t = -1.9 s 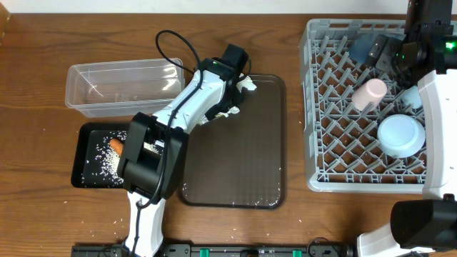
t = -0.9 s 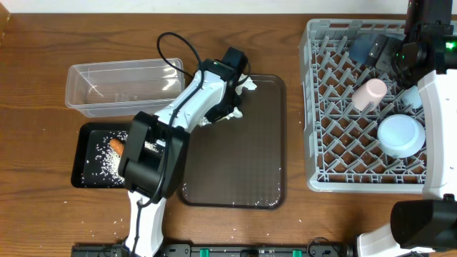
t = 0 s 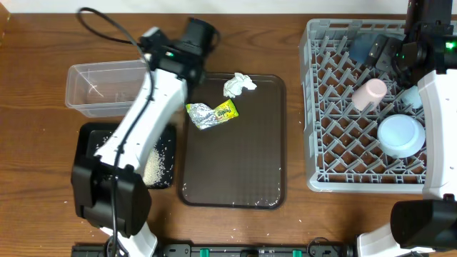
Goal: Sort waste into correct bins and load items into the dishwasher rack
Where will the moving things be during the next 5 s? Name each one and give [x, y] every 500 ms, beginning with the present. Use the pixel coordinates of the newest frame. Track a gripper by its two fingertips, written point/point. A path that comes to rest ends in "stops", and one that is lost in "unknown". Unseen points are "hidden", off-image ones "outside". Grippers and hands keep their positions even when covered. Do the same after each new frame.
crumpled white tissue: [239, 85] [239, 85] [239, 85] [239, 85] [241, 76] [216, 78] [184, 82] [152, 87] [146, 88] stops
robot's left gripper: [163, 70]/[164, 69] [146, 84]/[168, 61] [208, 74]/[236, 61] [215, 95]/[238, 88] [226, 89]/[227, 89] [161, 59]/[162, 59] [133, 87]/[147, 78] [191, 99]/[207, 93] [202, 124]/[218, 113] [211, 125]/[221, 109] [215, 134]/[224, 118]

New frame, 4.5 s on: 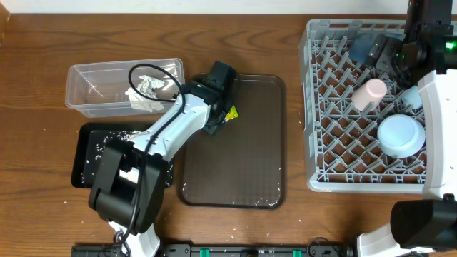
yellow and silver foil wrapper: [211, 114] [211, 114] [204, 99] [196, 83] [161, 66] hidden hidden hidden [116, 98] stops
robot's left gripper: [211, 125]/[221, 109] [215, 134]/[224, 118] [215, 125]/[216, 124] [229, 115]/[229, 115] [174, 87]/[174, 86] [122, 99]/[131, 74] [124, 131]/[139, 107] [107, 174]/[127, 144] [122, 236]/[143, 203] [122, 245]/[146, 212] [128, 193]/[159, 180]

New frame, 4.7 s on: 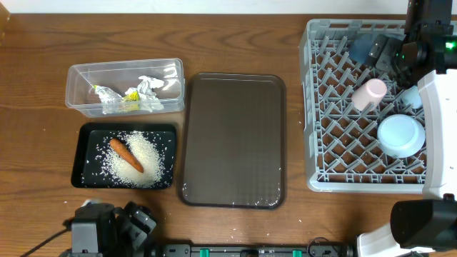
robot's left gripper: [122, 239]/[147, 208] [133, 173]/[166, 167] [142, 154]/[173, 151] [127, 147]/[159, 141] [127, 148]/[163, 145] stops
robot's right gripper: [376, 57]/[417, 73] [376, 57]/[417, 73] [376, 57]/[417, 73] [376, 57]/[417, 73] [376, 57]/[417, 73] [376, 57]/[417, 73] [376, 57]/[417, 73] [389, 50]/[433, 69] [451, 73]/outside [431, 131]/outside [359, 140]/[397, 145]

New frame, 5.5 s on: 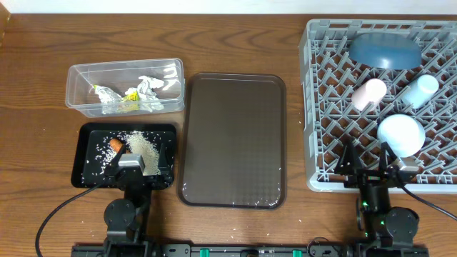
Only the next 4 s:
robot's right gripper: [348, 139]/[382, 143] [341, 144]/[378, 146] stops

